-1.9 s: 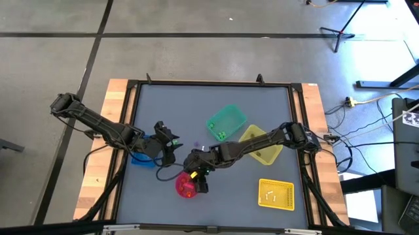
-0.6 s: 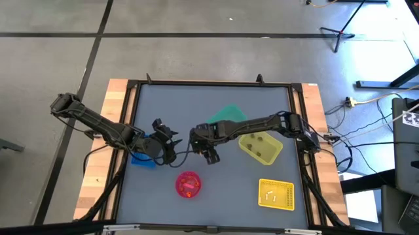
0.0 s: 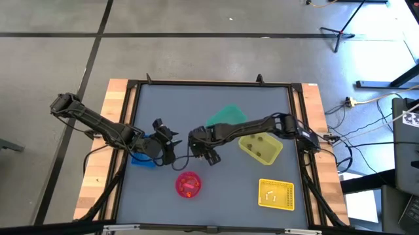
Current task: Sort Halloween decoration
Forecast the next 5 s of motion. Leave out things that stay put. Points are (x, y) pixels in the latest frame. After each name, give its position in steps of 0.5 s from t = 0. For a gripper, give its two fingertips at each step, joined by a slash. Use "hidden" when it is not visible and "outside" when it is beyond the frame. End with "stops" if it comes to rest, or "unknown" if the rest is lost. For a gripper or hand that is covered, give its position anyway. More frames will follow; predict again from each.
robot's right gripper: (204, 154)/(200, 145) (207, 152)/(203, 144) (208, 155)/(204, 148) (207, 156)/(204, 151) (206, 157)/(204, 152) (206, 157)/(203, 153) (206, 157)/(204, 153) (205, 156)/(204, 154) (204, 156)/(203, 155) (204, 156)/(203, 155) (207, 161)/(206, 159)

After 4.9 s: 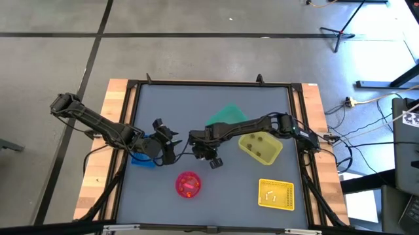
robot's left gripper: (180, 135)/(182, 141) (180, 135)/(182, 141) (180, 135)/(182, 141) (180, 135)/(182, 141) (180, 135)/(182, 141) (184, 135)/(186, 142) (186, 137)/(188, 143) (181, 138)/(182, 144) (178, 138)/(180, 143) (176, 139)/(179, 144) (175, 142)/(177, 146)
robot's right gripper: (206, 159)/(205, 157) (217, 171)/(216, 169) (238, 187)/(237, 185) (259, 196)/(258, 193) (272, 196)/(272, 194) (273, 197)/(272, 194) (273, 197)/(273, 193) (271, 197)/(270, 186) (271, 197)/(269, 186) (269, 195)/(268, 185) (268, 196)/(266, 186)

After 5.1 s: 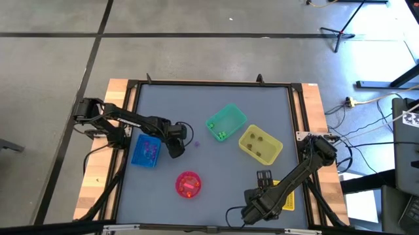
small green decoration: hidden hidden hidden hidden hidden (223, 127) (229, 129) stops
robot's left gripper: (175, 142)/(177, 145) (177, 143)/(178, 144) (185, 142)/(185, 142) (210, 133)/(210, 134) (223, 121)/(224, 122) (223, 120)/(225, 125) (220, 115)/(223, 123) (203, 119)/(207, 127) (198, 132)/(201, 140) (198, 137)/(201, 144) (198, 139)/(201, 146)
robot's right gripper: (268, 196)/(266, 186) (267, 197)/(266, 186) (266, 196)/(265, 186) (266, 196)/(265, 186) (264, 194)/(262, 183) (263, 193)/(262, 183) (263, 193)/(262, 183) (260, 196)/(259, 185) (254, 194)/(253, 184) (253, 188)/(252, 178) (252, 177)/(251, 166)

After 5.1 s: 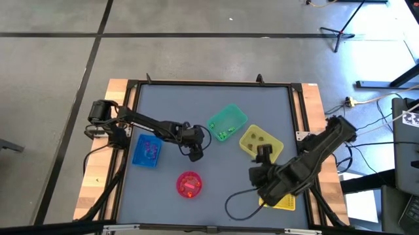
robot's right gripper: (253, 174)/(252, 163) (252, 153)/(252, 142) (254, 146)/(253, 135) (264, 145)/(264, 135) (273, 136)/(273, 125) (268, 135)/(269, 125) (262, 133)/(263, 123) (264, 134)/(265, 125) (263, 137)/(264, 128) stops

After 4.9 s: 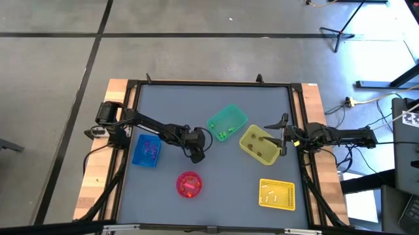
robot's left gripper: (196, 144)/(198, 148) (197, 146)/(197, 147) (196, 146)/(197, 148) (204, 147)/(205, 149) (213, 147)/(215, 154) (214, 147)/(217, 153) (213, 148)/(215, 154) (213, 150)/(214, 153) (214, 151)/(214, 153) (220, 151)/(221, 152) (229, 149)/(230, 151)

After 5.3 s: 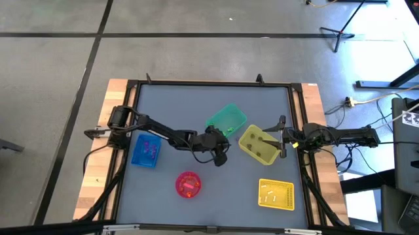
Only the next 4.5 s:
small green decoration: (231, 129) (230, 126) (229, 122) (229, 121) (228, 121) hidden hidden hidden hidden hidden
teal green basket: (227, 121) (227, 118) (227, 114) stops
robot's left gripper: (231, 144)/(231, 146) (225, 135)/(226, 137) (226, 129)/(227, 131) (220, 134)/(220, 134) (200, 143)/(200, 143) (199, 147)/(199, 147) stops
robot's right gripper: (262, 141)/(262, 131) (262, 140)/(262, 131) (268, 133)/(266, 125) (272, 127)/(270, 119) (236, 131)/(237, 122) (223, 141)/(226, 132) (226, 136)/(229, 129) (232, 135)/(236, 128) (232, 138)/(237, 131) (236, 142)/(241, 136)

